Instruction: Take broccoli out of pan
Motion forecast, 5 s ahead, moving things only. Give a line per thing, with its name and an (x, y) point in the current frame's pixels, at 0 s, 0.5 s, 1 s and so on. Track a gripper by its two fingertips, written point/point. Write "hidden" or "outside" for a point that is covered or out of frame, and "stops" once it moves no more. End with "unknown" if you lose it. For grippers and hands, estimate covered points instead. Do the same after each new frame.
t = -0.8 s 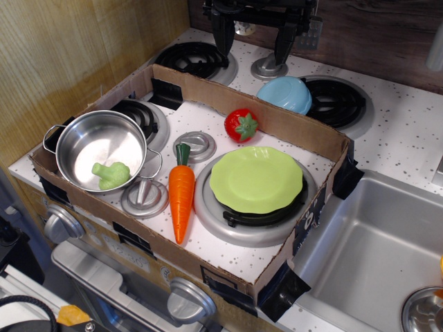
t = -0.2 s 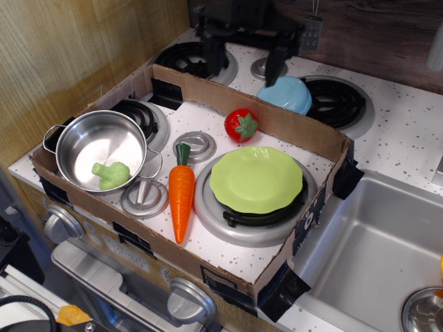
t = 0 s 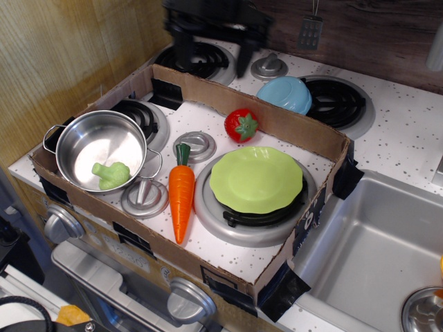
green toy broccoli: (112, 176) (112, 176) (112, 176) (112, 176) (112, 176) (113, 176) (113, 176) (111, 157) (108, 138) (161, 110) (224, 93)
black gripper: (184, 68)/(240, 77) (124, 95)/(181, 100) (88, 123)/(145, 122) (85, 149)/(141, 145) (83, 167)/(138, 161) (83, 174)/(136, 167) (82, 181)/(135, 173) (87, 159)/(127, 154) (93, 137)/(119, 135) (150, 107)/(172, 108) (213, 85)/(236, 87)

